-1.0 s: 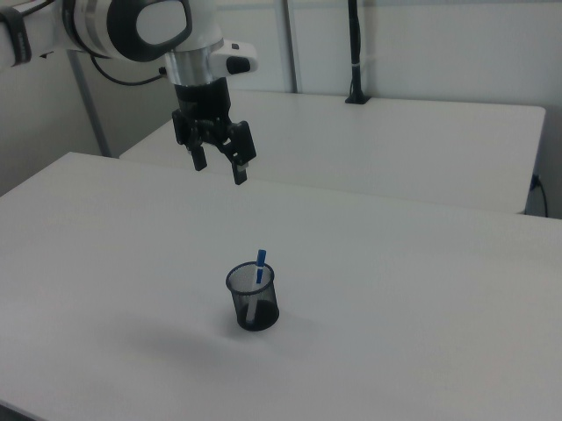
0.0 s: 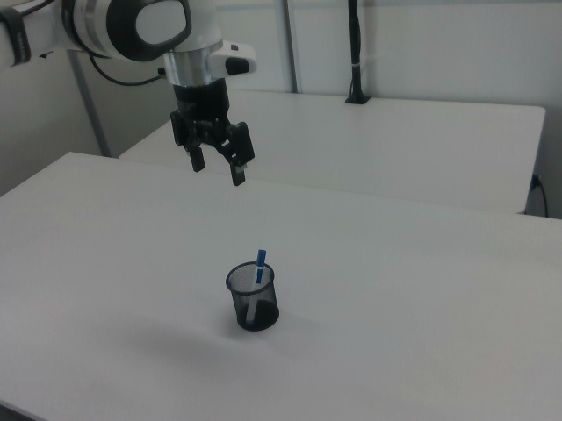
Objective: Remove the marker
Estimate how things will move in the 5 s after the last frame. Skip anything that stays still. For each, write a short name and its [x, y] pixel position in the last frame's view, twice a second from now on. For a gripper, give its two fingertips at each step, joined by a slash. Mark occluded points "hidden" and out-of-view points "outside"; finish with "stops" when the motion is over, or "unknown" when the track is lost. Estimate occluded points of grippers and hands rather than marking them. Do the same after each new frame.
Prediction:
blue and white marker: [256, 287] [256, 287] [256, 287] [256, 287] [256, 287] [256, 287] [257, 288] [258, 288] [258, 288] [266, 272] [253, 261]
gripper: [240, 183]/[203, 170] [234, 186]/[197, 170] [239, 195]/[202, 180] [258, 212]/[223, 197] [280, 243]/[248, 230] [274, 261]/[250, 254] [273, 258]/[258, 254] [272, 258]/[261, 255] [270, 258]/[263, 256] [277, 241]/[270, 240] [281, 219]/[274, 217]

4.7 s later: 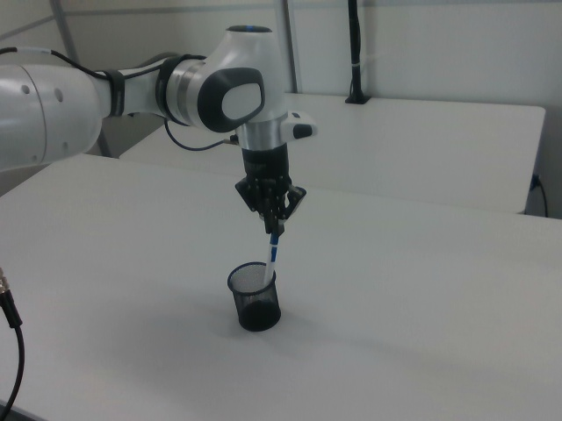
blue and white marker: [270, 266] [244, 259] [219, 252] [194, 257] [171, 277] [149, 297] [156, 309] [179, 312] [195, 315] [188, 314] [184, 313]
gripper: [280, 233]/[273, 232] [277, 212]/[269, 210] [250, 215]/[242, 211] [196, 219]/[189, 216] [168, 241]/[161, 239] [163, 265]/[155, 264] [171, 277]/[160, 275] [183, 270]/[158, 267] [204, 216]/[168, 209] [223, 185]/[186, 175] [230, 186]/[194, 174]

